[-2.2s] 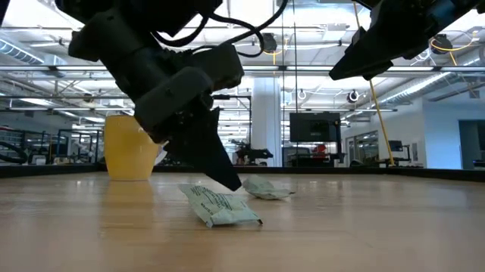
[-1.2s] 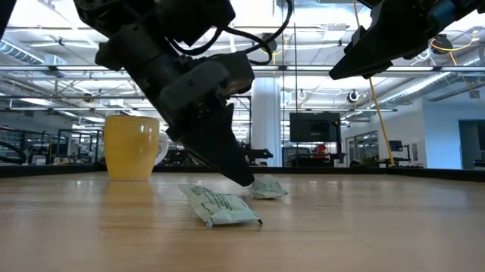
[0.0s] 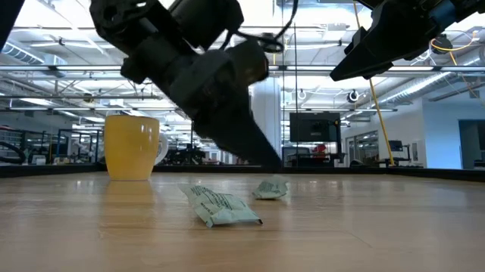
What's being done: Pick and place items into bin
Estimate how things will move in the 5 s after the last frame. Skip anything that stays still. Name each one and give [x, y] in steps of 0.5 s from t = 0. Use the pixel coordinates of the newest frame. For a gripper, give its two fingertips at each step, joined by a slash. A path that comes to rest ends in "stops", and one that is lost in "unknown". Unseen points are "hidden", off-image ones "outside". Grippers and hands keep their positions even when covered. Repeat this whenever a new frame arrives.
small pale green packet: [271, 187] [275, 189] [238, 143] [180, 79] hidden hidden hidden hidden hidden hidden hidden
robot's left gripper: [278, 164]/[278, 161] [278, 186]/[278, 186] [272, 161]/[272, 161] [91, 54]/[91, 54] outside outside outside outside outside [61, 19]/[57, 12] [123, 44]/[121, 39]
robot's right gripper: [337, 80]/[333, 84] [339, 84]/[335, 88] [340, 86]/[336, 90] [349, 104]/[345, 106] [350, 109]/[345, 111] [345, 101]/[341, 103] [345, 101]/[341, 103] [351, 90]/[345, 94] [357, 73]/[349, 80] [355, 22]/[345, 33] [466, 83]/[427, 101]

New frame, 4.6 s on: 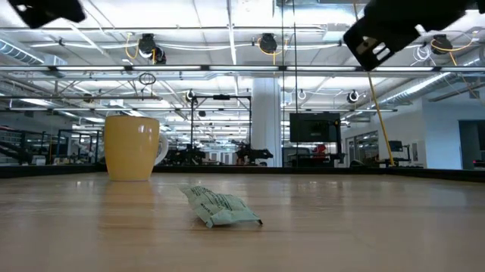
robot's left gripper: [78, 18]/[74, 10] [128, 47]/[125, 42] [139, 53]/[137, 49] [136, 53]/[134, 49] [135, 53]/[133, 49] [136, 53]/[133, 49] [136, 53]/[134, 49] [136, 53]/[134, 49] [136, 53]/[134, 49] [143, 49]/[142, 45] [163, 92]/[161, 91]
robot's right gripper: [368, 26]/[357, 37] outside/[457, 115] outside outside outside outside outside outside outside outside [447, 3]/[425, 9]

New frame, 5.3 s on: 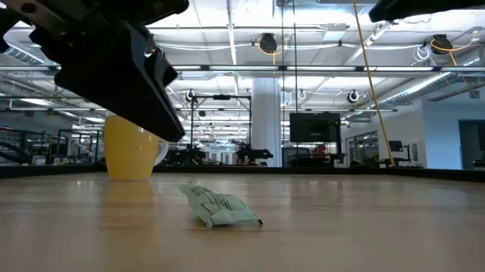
pale green printed packet: [220, 207] [220, 207] [220, 207] [222, 207] [224, 206] [138, 100] hidden hidden hidden hidden hidden
robot's left gripper: [180, 134]/[176, 134] [191, 122]/[184, 119] [198, 172]/[172, 180] [206, 181]/[175, 192] [200, 189]/[183, 193] [167, 117]/[166, 117] outside outside outside outside outside
robot's right gripper: [387, 22]/[375, 23] [369, 33]/[360, 34] [354, 41]/[347, 41] [351, 43]/[344, 43] [351, 43]/[344, 43] [351, 43]/[344, 43] [351, 43]/[344, 43] [351, 43]/[344, 43] [351, 43]/[344, 43] [345, 31]/[338, 30] outside

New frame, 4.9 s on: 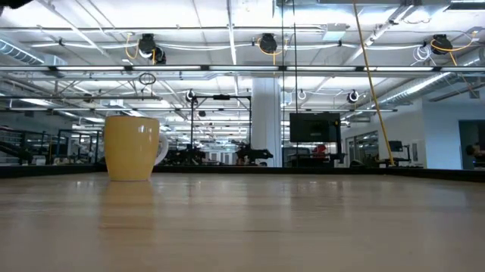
robot's left gripper: outside [72, 13]/[66, 6] [81, 77]/[79, 72] [83, 72]/[76, 64] [100, 73]/[93, 68] [103, 66]/[96, 60] [100, 77]/[93, 72] stops
robot's right gripper: outside [359, 31]/[355, 36] [403, 26]/[395, 33] [392, 52]/[388, 56] [393, 58]/[389, 62] [392, 64]/[388, 68] [392, 68]/[388, 73] [391, 61]/[387, 66] stops

